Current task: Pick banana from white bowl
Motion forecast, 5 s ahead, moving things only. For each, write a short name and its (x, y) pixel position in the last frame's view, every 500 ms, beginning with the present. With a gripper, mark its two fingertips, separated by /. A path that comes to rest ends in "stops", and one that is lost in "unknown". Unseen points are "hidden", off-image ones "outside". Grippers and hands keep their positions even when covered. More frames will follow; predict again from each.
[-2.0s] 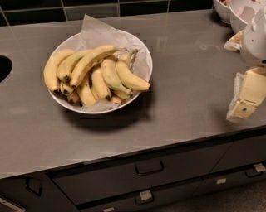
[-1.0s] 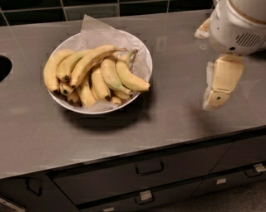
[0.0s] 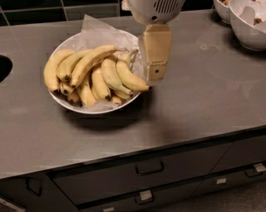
robot gripper with beige fingers: (152, 84)/(124, 9) (141, 78)/(112, 10) (130, 72)/(101, 11) (118, 68)/(90, 17) (110, 69)/(87, 28) (108, 70)/(90, 35) (111, 72)/(95, 40) (109, 71)/(94, 41) (108, 70)/(94, 42) (106, 69)/(92, 43) (104, 67)/(90, 42)

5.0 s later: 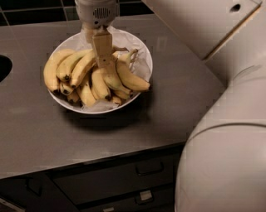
long yellow banana: (93, 61) (93, 61) (93, 61) (93, 62) (94, 64) (94, 67) stops
robot gripper with beige fingers: (104, 67)/(90, 42) (101, 65)/(88, 41) (102, 66)/(89, 44) (104, 67)/(91, 47) (104, 66)/(92, 50) (104, 66)/(94, 52) stops

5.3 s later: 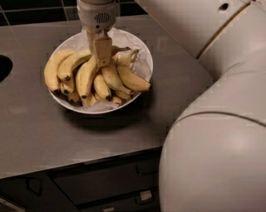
long yellow banana: (94, 68) (94, 67) (94, 66) (94, 66) (94, 66) (94, 66) (94, 66) (94, 66) (93, 64) (92, 63) (91, 62)
robot gripper with beige fingers: (104, 66)/(94, 53) (104, 66)/(94, 52) (106, 69)/(91, 43) (106, 72)/(88, 34) (102, 68)/(85, 34) (100, 66)/(86, 38) (100, 68)/(87, 42) (99, 67)/(87, 44) (97, 64)/(86, 45) (95, 61)/(86, 47) (93, 59)/(85, 47)

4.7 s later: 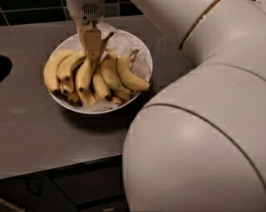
long yellow banana: (91, 62) (91, 62) (91, 60) (92, 63) (93, 63) (93, 63) (93, 63) (92, 61) (90, 59) (89, 56) (87, 53)
robot gripper with beige fingers: (94, 60)/(86, 47) (93, 59)/(85, 47) (93, 59)/(85, 48) (95, 62)/(87, 51) (97, 64)/(89, 53) (97, 64)/(89, 53) (97, 65)/(89, 53) (96, 60)/(88, 49) (95, 56)/(86, 44) (93, 51)/(85, 39) (91, 48)/(83, 35)

